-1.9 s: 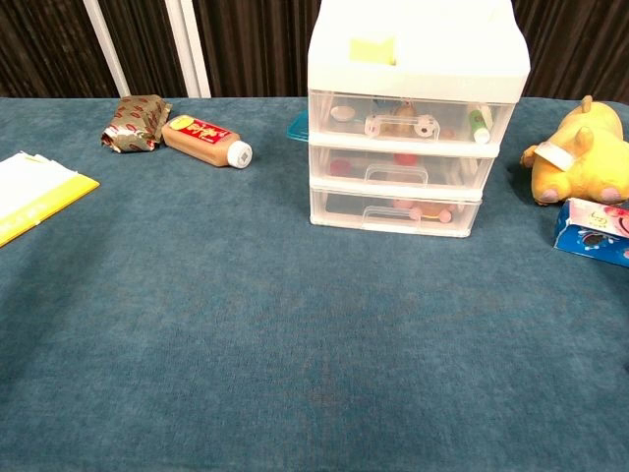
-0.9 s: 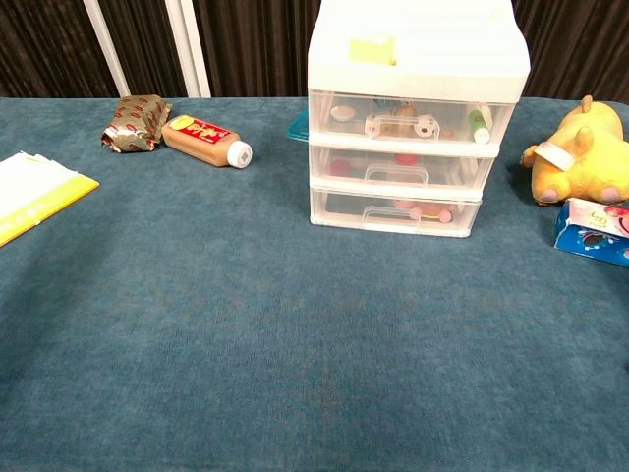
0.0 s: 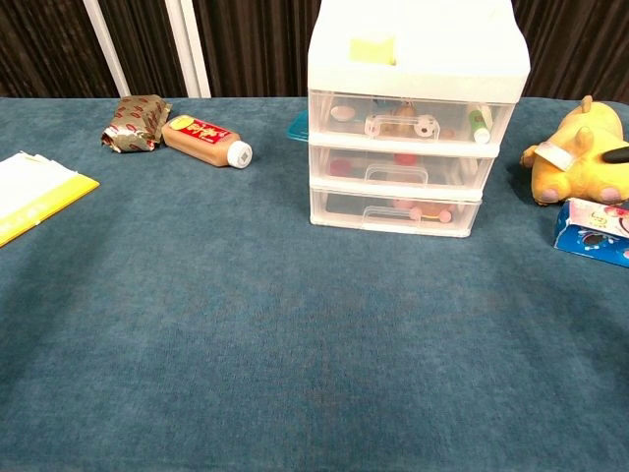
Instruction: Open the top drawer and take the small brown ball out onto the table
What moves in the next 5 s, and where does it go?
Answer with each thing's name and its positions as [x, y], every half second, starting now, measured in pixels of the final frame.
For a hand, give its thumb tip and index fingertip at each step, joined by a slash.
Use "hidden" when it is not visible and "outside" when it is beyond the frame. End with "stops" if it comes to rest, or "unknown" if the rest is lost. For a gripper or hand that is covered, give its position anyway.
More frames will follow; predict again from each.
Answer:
small golden-brown bell ball: [404, 115] [404, 115] [404, 115] [404, 115] [404, 115] [404, 115] [403, 115] [401, 113] [398, 113] [395, 118] [393, 125]
clear plastic top drawer: [408, 122] [408, 122] [408, 122] [408, 122] [408, 122] [408, 122] [407, 121] [405, 120] [402, 120] [399, 123] [397, 129]
black and silver robot hand: [627, 211]/[604, 157] [502, 212]/[465, 162] [463, 183]/[434, 138] [437, 176]/[415, 132] [424, 175]/[404, 132] [413, 173]/[393, 131] [401, 170]/[381, 130] [393, 167]/[373, 129] [391, 163]/[368, 128] [392, 166]/[364, 133] [393, 179]/[360, 145]

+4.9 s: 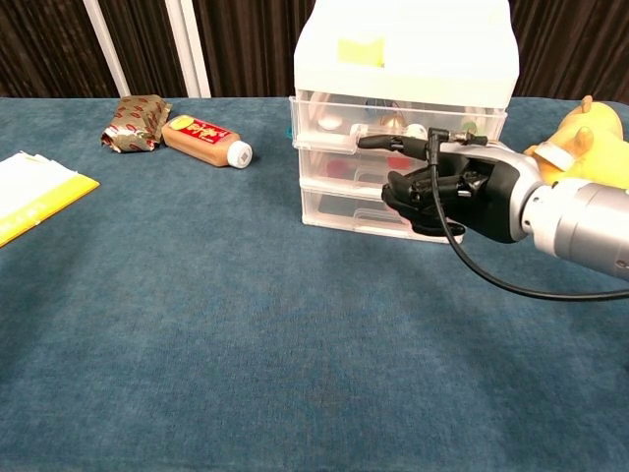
small golden-brown bell ball: [393, 124] [394, 131] [395, 132] [395, 134] [395, 134] [395, 134] [395, 134] [395, 135] [393, 140] [393, 146] [396, 154]
clear plastic top drawer: [397, 128] [397, 132] [398, 133] [399, 134] [399, 134] [399, 134] [399, 134] [399, 134] [397, 138] [396, 142] [399, 147]
black and silver robot hand: [392, 177]/[360, 144] [394, 185]/[359, 149] [403, 194]/[365, 159] [418, 196]/[376, 161] [464, 168]/[409, 130] [491, 132]/[438, 106] [469, 132]/[419, 111] [443, 137]/[396, 121] [434, 133]/[385, 128] [439, 140]/[390, 138] [449, 150]/[399, 150]

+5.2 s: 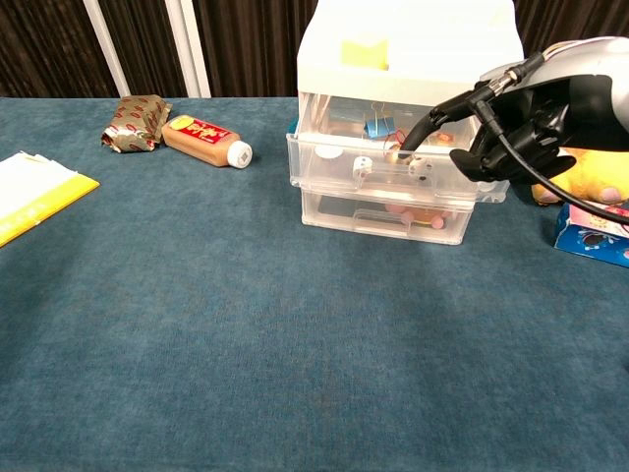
small golden-brown bell ball: [397, 157] [396, 167] [395, 170] [392, 174] [392, 176] stops
clear plastic top drawer: [400, 149] [398, 154] [397, 156] [395, 159] stops
black and silver robot hand: [453, 154]/[402, 155] [450, 157]/[398, 160] [446, 161]/[394, 163] [439, 163]/[387, 166] [446, 163]/[393, 166] [446, 170]/[393, 173] [447, 150]/[397, 138] [448, 129]/[399, 82] [454, 127]/[383, 71] [430, 156]/[353, 107] [435, 167]/[354, 131]

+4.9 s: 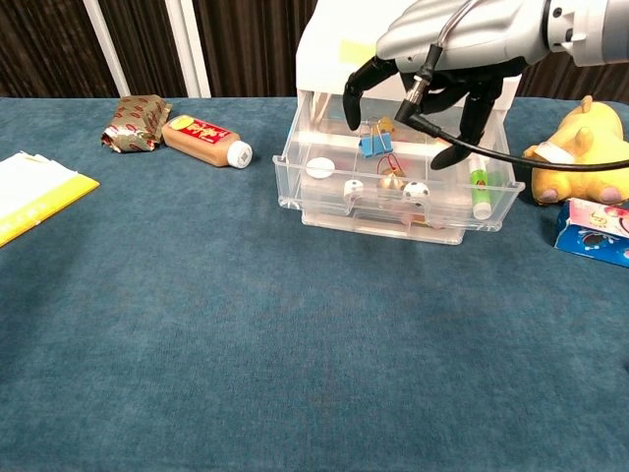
small golden-brown bell ball: [391, 181] [391, 181] [391, 182] [389, 185] [382, 189] [378, 193] stops
black and silver robot hand: [434, 165]/[354, 127] [436, 177]/[353, 146] [434, 183]/[353, 156] [427, 185]/[357, 165] [419, 184]/[360, 168] [409, 181]/[354, 163] [399, 183]/[343, 164] [390, 189]/[336, 172] [385, 186]/[337, 171] [395, 190]/[344, 174] [391, 189]/[343, 175]

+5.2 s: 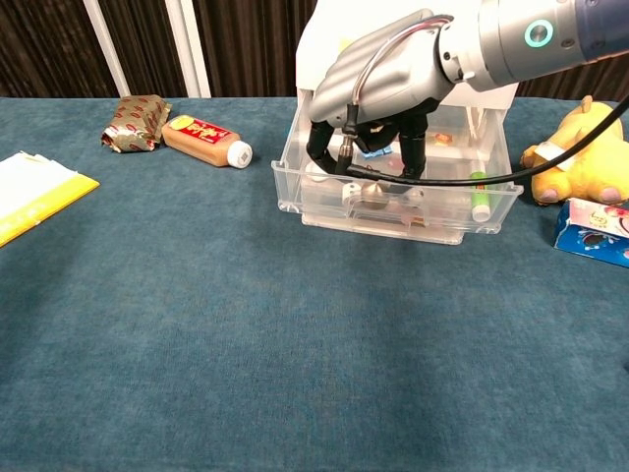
small golden-brown bell ball: [374, 195] [369, 194] [368, 194] [368, 194] [364, 194] [361, 193] [360, 191] [359, 176] [369, 115] [460, 34] [583, 37]
black and silver robot hand: [389, 189]/[343, 176] [385, 191]/[340, 176] [383, 192]/[340, 176] [384, 193]/[342, 178] [381, 193]/[341, 179] [377, 192]/[340, 179] [375, 191]/[340, 178] [376, 179]/[342, 165] [388, 122]/[354, 101] [479, 40]/[446, 26] [592, 43]/[573, 24]

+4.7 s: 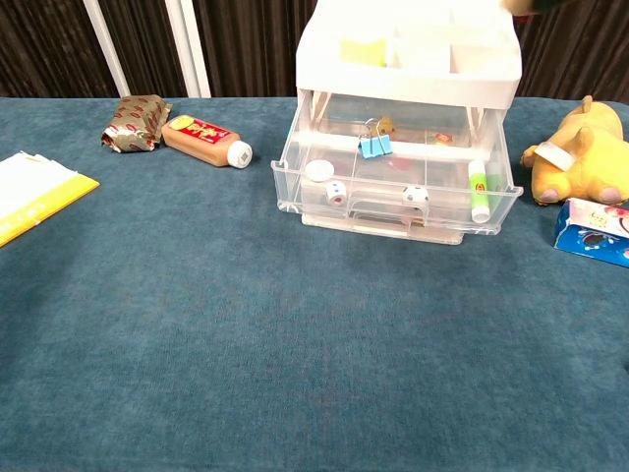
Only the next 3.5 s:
small golden-brown bell ball: [517, 3] [627, 59] [601, 164] [578, 228] [553, 266] [539, 279] stops
black and silver robot hand: [536, 7]/[503, 0] [627, 67]/[619, 39] [616, 172]/[589, 148] [594, 237]/[566, 215] [568, 275]/[543, 254] [554, 288]/[530, 267] [571, 286]/[515, 247] outside

